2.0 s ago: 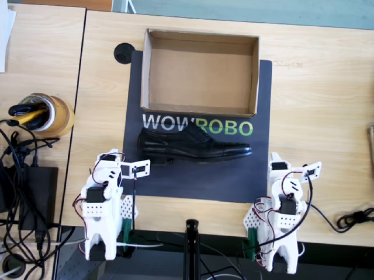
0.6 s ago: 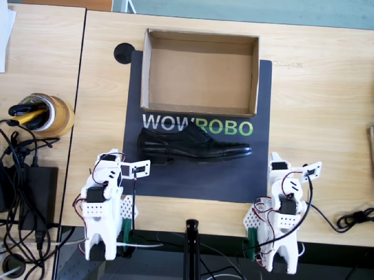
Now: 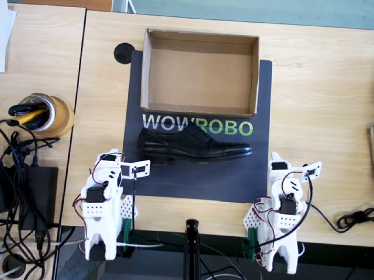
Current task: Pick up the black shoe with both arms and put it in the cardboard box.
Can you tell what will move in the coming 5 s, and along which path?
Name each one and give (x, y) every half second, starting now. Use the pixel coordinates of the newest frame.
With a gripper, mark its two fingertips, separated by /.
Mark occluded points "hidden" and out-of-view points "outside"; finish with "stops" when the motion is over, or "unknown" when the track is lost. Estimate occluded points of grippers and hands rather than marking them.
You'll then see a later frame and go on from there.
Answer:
robot's left gripper: (118, 150)/(118, 150) (118, 150)/(118, 150) (117, 150)/(117, 150) (116, 150)/(116, 150) (117, 142)/(117, 142) (123, 145)/(123, 145) (136, 155)/(136, 155) (138, 164)/(147, 135) (142, 170)/(155, 131) (147, 172)/(162, 133) (152, 163)/(165, 126)
robot's right gripper: (275, 157)/(275, 157) (275, 157)/(275, 157) (276, 157)/(276, 157) (281, 153)/(281, 153) (280, 154)/(280, 154) (262, 156)/(262, 156) (254, 160)/(253, 158) (255, 161)/(245, 144) (256, 165)/(240, 143) (249, 169)/(232, 149) (244, 164)/(228, 144)

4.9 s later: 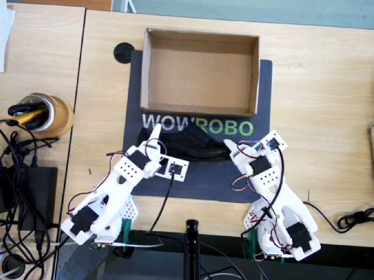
black leather shoe: (192, 146) (192, 143) (192, 140) (190, 130) (190, 117) (194, 100) (197, 85) (196, 78) (197, 78) (196, 69) (198, 82)
robot's left gripper: (152, 165)/(165, 127) (152, 158)/(164, 122) (154, 155)/(165, 130) (151, 142)/(161, 118) (144, 118)/(147, 97) (153, 99)/(156, 77) (157, 85)/(160, 63) (158, 83)/(160, 61) (154, 93)/(154, 59) (147, 87)/(144, 48) (138, 92)/(136, 72)
robot's right gripper: (245, 165)/(229, 145) (243, 160)/(232, 146) (244, 160)/(237, 149) (246, 150)/(240, 140) (251, 131)/(247, 121) (255, 108)/(254, 99) (253, 96)/(253, 87) (252, 93)/(253, 84) (263, 96)/(265, 74) (264, 97)/(265, 74) (270, 104)/(271, 101)

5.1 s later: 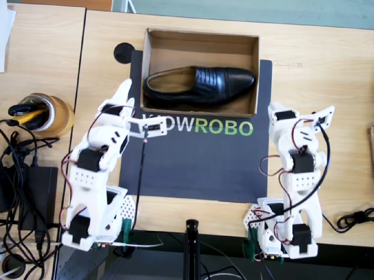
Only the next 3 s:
robot's left gripper: (134, 95)/(132, 81) (117, 121)/(117, 121) (115, 138)/(115, 138) (119, 144)/(119, 144) (119, 150)/(119, 150) stops
robot's right gripper: (272, 107)/(272, 106) (293, 131)/(293, 131) (306, 154)/(306, 154) (297, 151)/(297, 151) (280, 158)/(280, 158) stops

